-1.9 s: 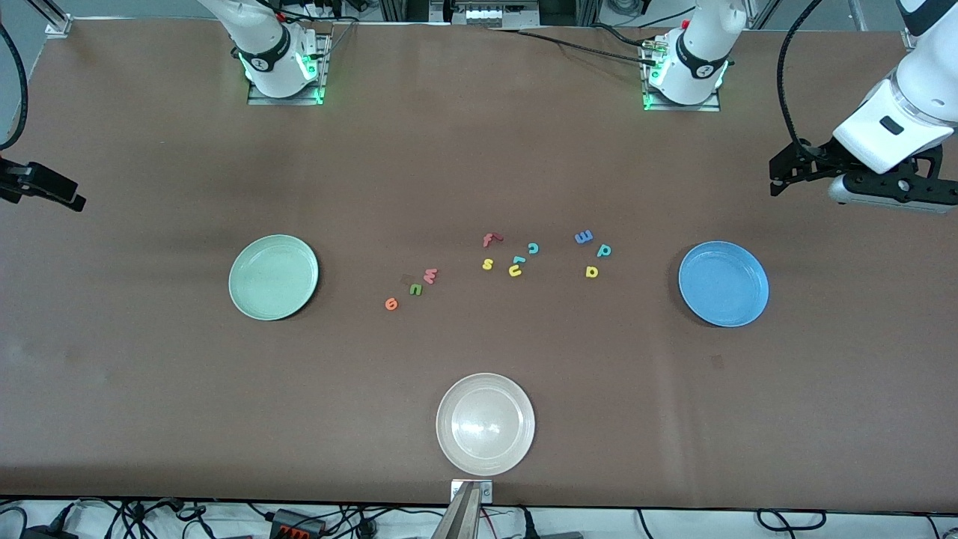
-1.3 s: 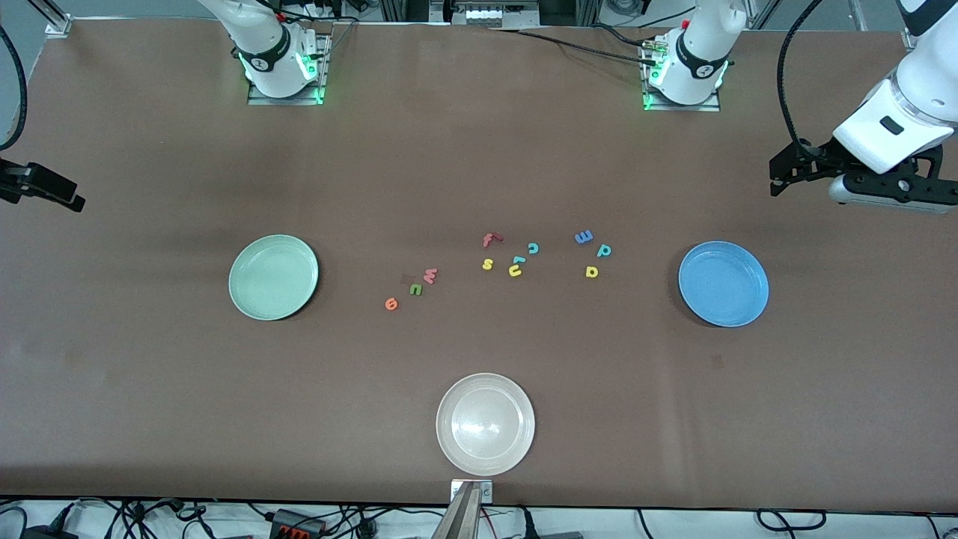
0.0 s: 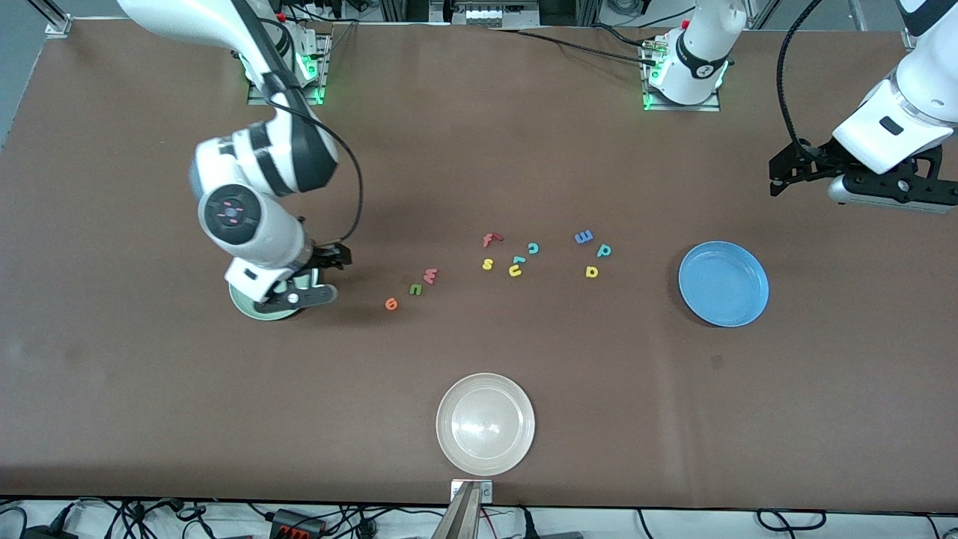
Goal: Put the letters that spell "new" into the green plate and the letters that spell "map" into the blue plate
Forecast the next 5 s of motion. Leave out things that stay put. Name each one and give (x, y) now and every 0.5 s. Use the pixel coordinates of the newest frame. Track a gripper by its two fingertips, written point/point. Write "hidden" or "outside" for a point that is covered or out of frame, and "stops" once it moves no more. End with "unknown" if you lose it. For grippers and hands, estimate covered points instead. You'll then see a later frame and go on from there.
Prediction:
robot's right gripper: (292, 273)/(338, 266) (334, 298)/(374, 290) (364, 299)/(393, 292) (374, 304)/(399, 297) (379, 304)/(401, 298) (385, 305)/(400, 300) (377, 309)/(389, 306) (296, 295)/(309, 294) (275, 272)/(288, 271) stops

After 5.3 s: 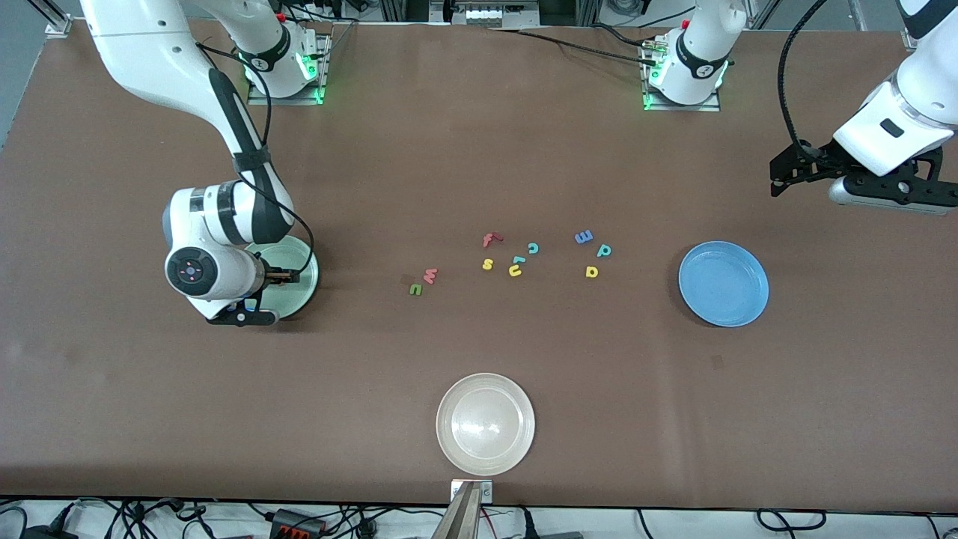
robot's left gripper: (774, 192)/(836, 200) (774, 192)/(836, 200) (773, 192)/(835, 200) (765, 182)/(825, 189) (694, 200)/(743, 212) (634, 253)/(676, 269) (595, 271)/(633, 288) (581, 273)/(617, 288) (577, 268)/(612, 281) (585, 272)/(596, 276) (606, 272)/(617, 276)
robot's right gripper: (254, 275)/(288, 276) (251, 277)/(294, 278) (318, 280)/(353, 283) (362, 290)/(391, 296) (401, 284)/(427, 291) (403, 284)/(426, 290) (405, 284)/(424, 289) (405, 284)/(423, 289) (409, 285)/(420, 288) (393, 292)/(403, 295) (303, 285)/(315, 286)

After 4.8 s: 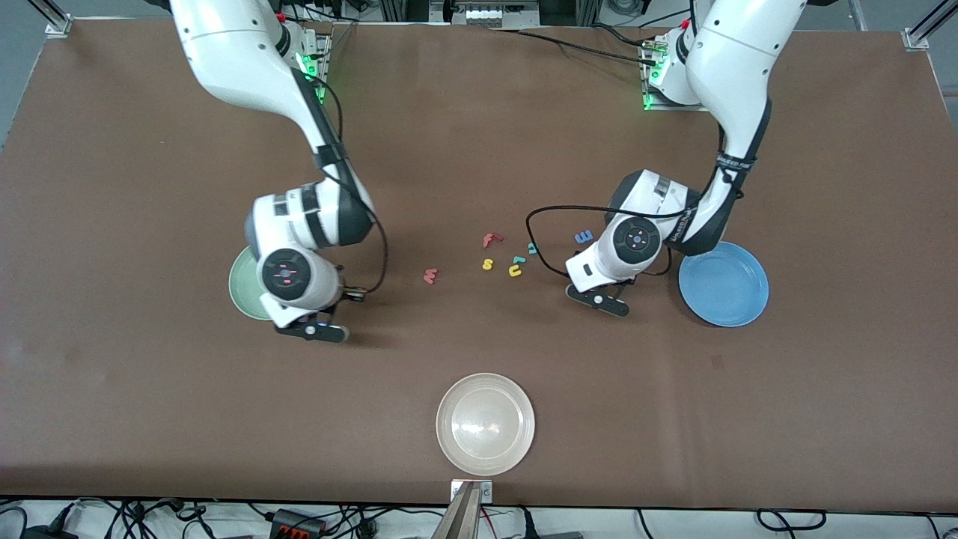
robot's left gripper: (591, 272)/(602, 276) (671, 285)/(683, 290) (697, 293)/(710, 299) (686, 287)/(722, 305) (639, 262)/(674, 286) (619, 257)/(645, 277) (590, 243)/(614, 257) (589, 243)/(611, 256) (598, 248)/(612, 255) (612, 249)/(622, 254) (689, 275)/(701, 280)
robot's right gripper: (331, 291)/(342, 293) (283, 268)/(295, 269) (281, 265)/(293, 266) (275, 266)/(302, 269) (304, 279)/(346, 278) (364, 271)/(401, 276) (397, 264)/(421, 270) (408, 270)/(429, 275) (415, 269)/(435, 275) stops

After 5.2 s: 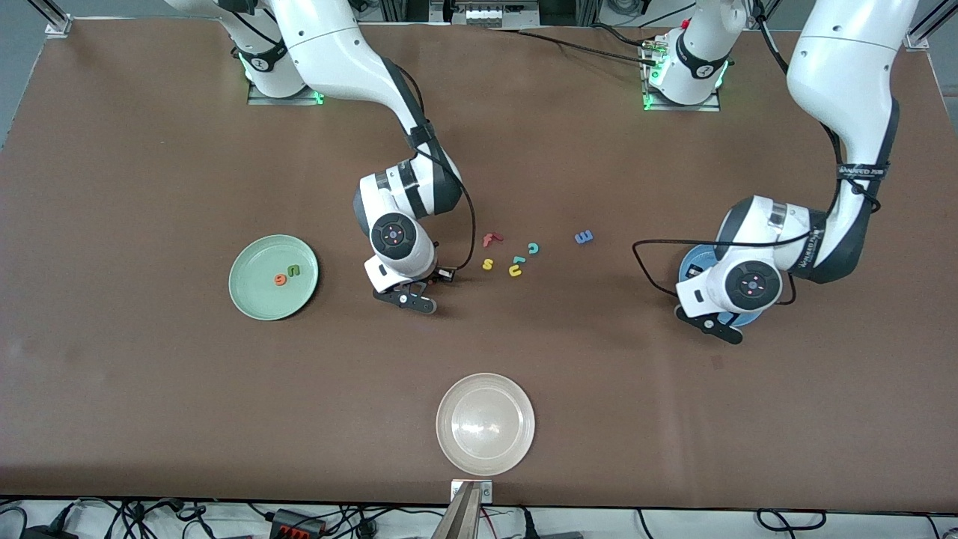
robot's left gripper: (708, 281)/(721, 287) (667, 268)/(703, 287) (583, 222)/(615, 246) (573, 207)/(597, 235) (579, 219)/(596, 243) (579, 227)/(591, 244) (594, 237)/(600, 245) (682, 261)/(691, 269) (726, 275)/(737, 282) (720, 272)/(750, 293) (737, 257)/(781, 284)
robot's right gripper: (422, 273)/(434, 276) (406, 287)/(417, 290) (323, 295)/(334, 297) (265, 283)/(277, 284) (244, 272)/(256, 273) (248, 273)/(260, 273) (246, 275)/(269, 276) (219, 281)/(260, 284) (214, 280)/(256, 285) (167, 264)/(217, 269) (13, 224)/(72, 233)

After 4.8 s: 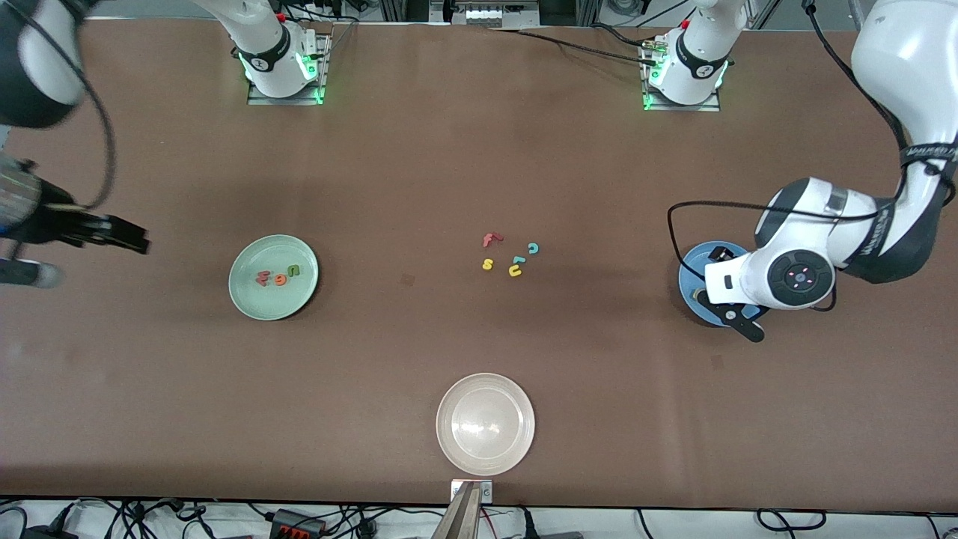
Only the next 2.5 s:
robot's left gripper: (723, 263)/(762, 290) (759, 245)/(809, 272) (775, 216)/(832, 235) (779, 220)/(838, 221) (778, 202)/(836, 202) (779, 200)/(838, 204)
robot's right gripper: (90, 243)/(148, 249) outside/(49, 221) outside/(62, 216) (13, 203)/(73, 209) (20, 189)/(79, 195) (23, 190)/(82, 196)

